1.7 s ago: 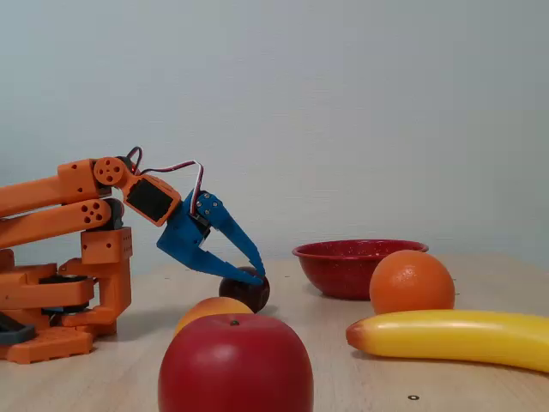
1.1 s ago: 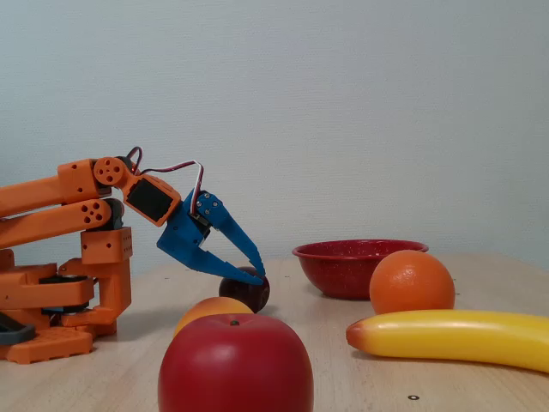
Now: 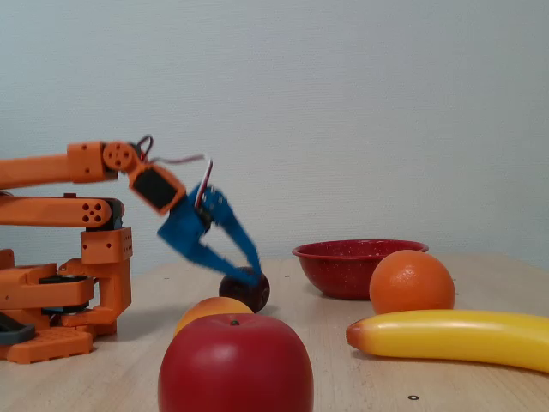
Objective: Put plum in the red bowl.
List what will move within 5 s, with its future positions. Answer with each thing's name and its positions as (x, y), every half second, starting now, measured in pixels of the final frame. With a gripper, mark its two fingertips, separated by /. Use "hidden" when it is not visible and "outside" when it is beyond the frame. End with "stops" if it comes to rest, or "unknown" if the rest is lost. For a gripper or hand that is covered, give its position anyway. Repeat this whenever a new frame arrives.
gripper: (256, 288)/(256, 288) (246, 232)/(246, 232) (231, 208)/(231, 208) (233, 230)/(254, 217) (202, 258)/(235, 250) (199, 266)/(221, 264) (220, 287)/(238, 283) (226, 296)/(248, 290) (230, 297)/(252, 291) (220, 296)/(239, 291) (226, 305)/(243, 298)

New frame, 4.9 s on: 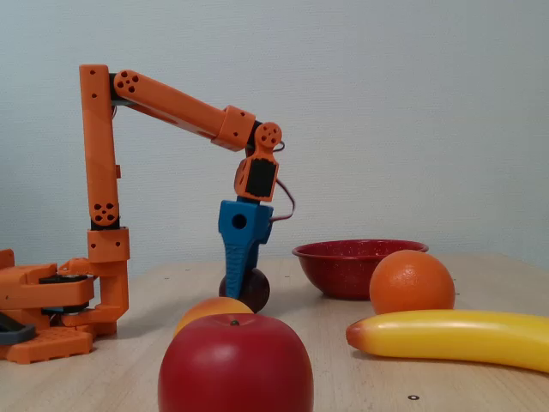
dark purple plum: (244, 290) (244, 290) (241, 289) (241, 280) (274, 232) (319, 193) (353, 211) (367, 241) (370, 260) (376, 267) (383, 269)
gripper: (228, 300)/(246, 293) (226, 307)/(243, 299) (228, 311)/(241, 305) (221, 298)/(236, 295) (258, 248)/(281, 246) (308, 204)/(329, 188) (353, 223)/(372, 196) (357, 273)/(378, 249) (353, 280)/(370, 258) (346, 280)/(366, 257) (358, 222)/(370, 205)

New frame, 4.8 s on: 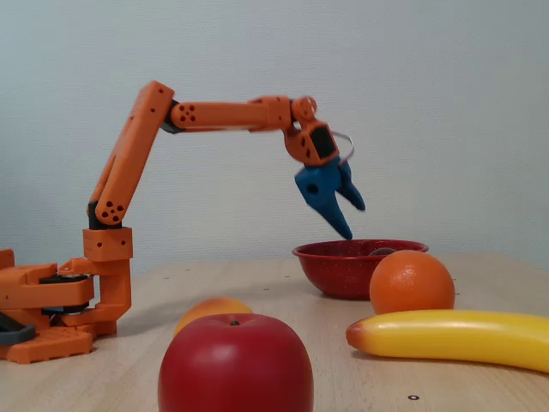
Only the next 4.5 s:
gripper: (348, 241)/(364, 218) (346, 185)/(346, 184) (318, 151)/(318, 151) (237, 163)/(237, 163) (240, 253)/(240, 253) (258, 313)/(258, 313) (247, 324)/(247, 324) (243, 327)/(243, 327) stops

